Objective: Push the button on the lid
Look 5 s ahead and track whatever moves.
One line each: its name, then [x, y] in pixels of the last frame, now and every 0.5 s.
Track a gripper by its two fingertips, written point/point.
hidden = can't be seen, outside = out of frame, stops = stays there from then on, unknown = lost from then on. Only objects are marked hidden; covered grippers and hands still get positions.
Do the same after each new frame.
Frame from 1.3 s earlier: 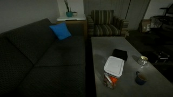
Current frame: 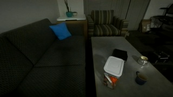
gripper: outside outside outside outside outside outside [161, 10]/[159, 9] [153, 20]/[151, 21] [140, 29]/[139, 34] [127, 48]/[125, 56] [117, 57]/[115, 61]

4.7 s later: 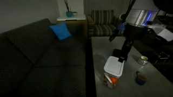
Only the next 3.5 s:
gripper: [123, 54]/[121, 61] [114, 59]/[113, 61] [113, 59]/[113, 60] [112, 62]/[112, 62] [112, 62]/[111, 62] [112, 62]/[112, 62] [116, 62]/[116, 62] [116, 62]/[116, 62]

